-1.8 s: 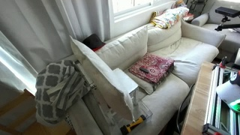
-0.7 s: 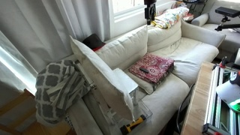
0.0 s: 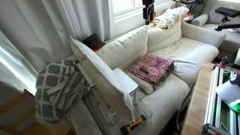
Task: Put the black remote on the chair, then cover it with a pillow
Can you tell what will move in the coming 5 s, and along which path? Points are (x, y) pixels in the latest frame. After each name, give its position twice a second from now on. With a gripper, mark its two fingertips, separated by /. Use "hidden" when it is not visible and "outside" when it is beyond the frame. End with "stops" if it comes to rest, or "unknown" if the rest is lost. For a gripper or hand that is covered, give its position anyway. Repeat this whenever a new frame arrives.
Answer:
gripper: (151, 21)/(148, 25) (151, 24)/(148, 28) (145, 41)/(140, 46) (144, 42)/(139, 47) (145, 45)/(141, 50) (148, 63)/(146, 68) (149, 68)/(146, 73) (148, 68)/(145, 73) (147, 68)/(143, 72) (145, 68)/(140, 72) (145, 68)/(141, 71)

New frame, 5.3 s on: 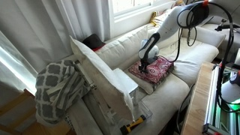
black remote: (144, 70) (144, 70) (144, 66) (141, 64) (140, 65) (139, 66) (133, 70) (127, 76) (125, 79) (125, 81) (123, 81)
gripper: (145, 69)/(141, 72) (144, 70)/(142, 71) (144, 67)/(142, 68) (142, 65)/(139, 65) (141, 66)/(138, 67) (141, 66)/(138, 67) (133, 70)/(130, 71) (126, 75)/(122, 76) (126, 80)/(122, 82) (125, 81)/(121, 83) (123, 80)/(120, 82)

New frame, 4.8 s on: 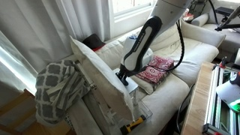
gripper: (124, 80)/(120, 82) (124, 79)/(118, 82) (124, 73)/(115, 76) (121, 59)/(112, 61) (117, 57)/(107, 58) (108, 42)/(97, 41) (102, 44)/(90, 43) (99, 52)/(85, 53) (97, 57)/(88, 58) (93, 56)/(84, 58) (92, 58)/(90, 59)

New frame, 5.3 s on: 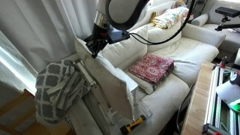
cream square pillow: (107, 78) (114, 77) (117, 79) (120, 82) (122, 84) (123, 85) (124, 86) (125, 87) stops
gripper: (94, 57)/(94, 57) (107, 53)/(106, 53) (121, 55)/(120, 56) (123, 60)/(123, 60) (125, 61)/(122, 63) (130, 59)/(122, 64) (135, 59)/(128, 65) (138, 58)/(131, 65) (139, 55)/(132, 61) (137, 47)/(128, 51) (134, 33)/(123, 33)

